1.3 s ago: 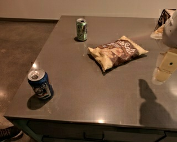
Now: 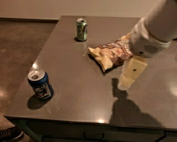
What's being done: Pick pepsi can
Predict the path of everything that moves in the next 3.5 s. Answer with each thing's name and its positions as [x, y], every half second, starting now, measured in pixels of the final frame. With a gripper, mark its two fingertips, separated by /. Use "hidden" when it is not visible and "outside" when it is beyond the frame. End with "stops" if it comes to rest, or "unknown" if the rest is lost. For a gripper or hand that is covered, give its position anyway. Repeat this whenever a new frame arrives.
blue pepsi can: [41, 84] [41, 84] [41, 84] [41, 84] [41, 84] [41, 84] [42, 82] [44, 79]
robot gripper: [122, 88]/[121, 39] [99, 91]/[101, 44] [75, 95]/[80, 49] [56, 98]/[63, 53] [45, 99]/[54, 55] [35, 101]/[45, 58] [33, 95]/[41, 61] [36, 86]/[41, 65]

